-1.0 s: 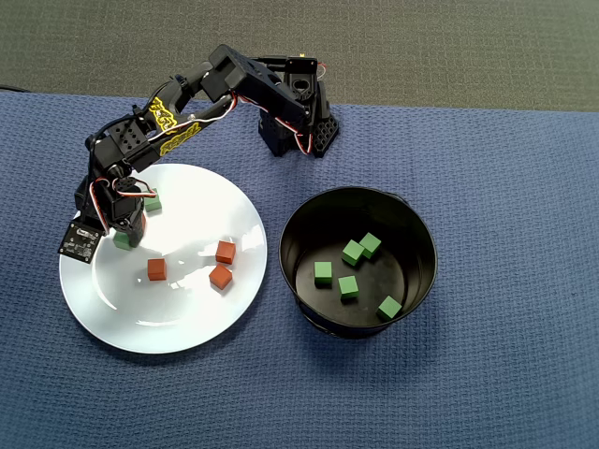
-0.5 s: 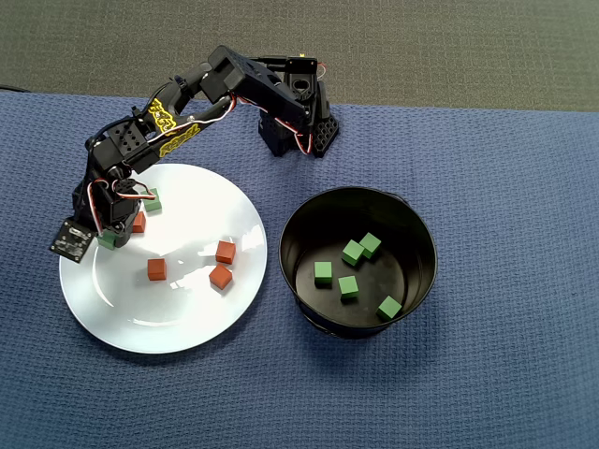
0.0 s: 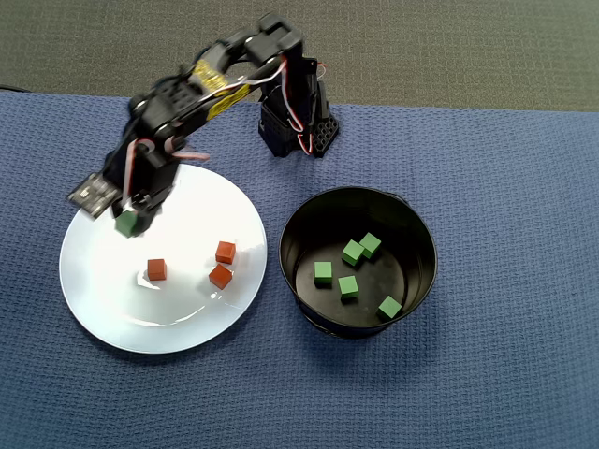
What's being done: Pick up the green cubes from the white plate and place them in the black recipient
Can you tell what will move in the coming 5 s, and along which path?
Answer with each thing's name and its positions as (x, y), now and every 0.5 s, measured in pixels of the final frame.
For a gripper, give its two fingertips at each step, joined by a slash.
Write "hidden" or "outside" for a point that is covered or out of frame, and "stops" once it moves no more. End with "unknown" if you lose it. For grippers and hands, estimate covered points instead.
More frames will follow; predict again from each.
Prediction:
green cube: (127, 223) (232, 215) (359, 239) (384, 275) (382, 274) stops
gripper: (117, 227)/(120, 230) (217, 219)/(219, 221) (358, 231)/(363, 236) (289, 233)/(289, 252) (226, 189)/(222, 219) (186, 195)/(186, 223) (183, 178)/(195, 203) (159, 185)/(172, 207) (145, 189)/(157, 210) (145, 194)/(155, 211) (153, 191)/(154, 194)

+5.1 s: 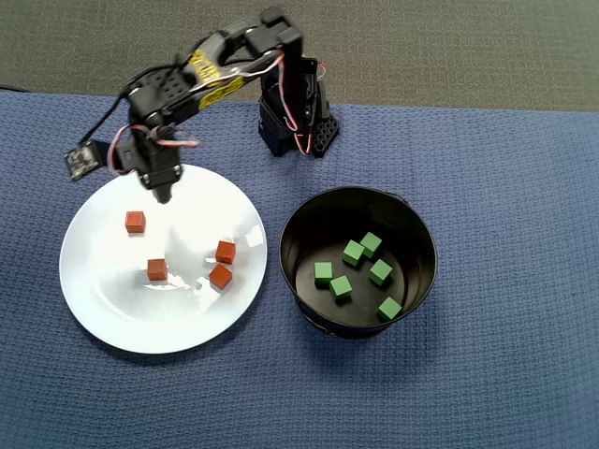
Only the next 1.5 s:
green cube: hidden (257, 209) (327, 283) (362, 294)
gripper: (159, 189)/(160, 192) (225, 201)/(226, 204) (335, 251)/(338, 256) (313, 229)/(314, 236)

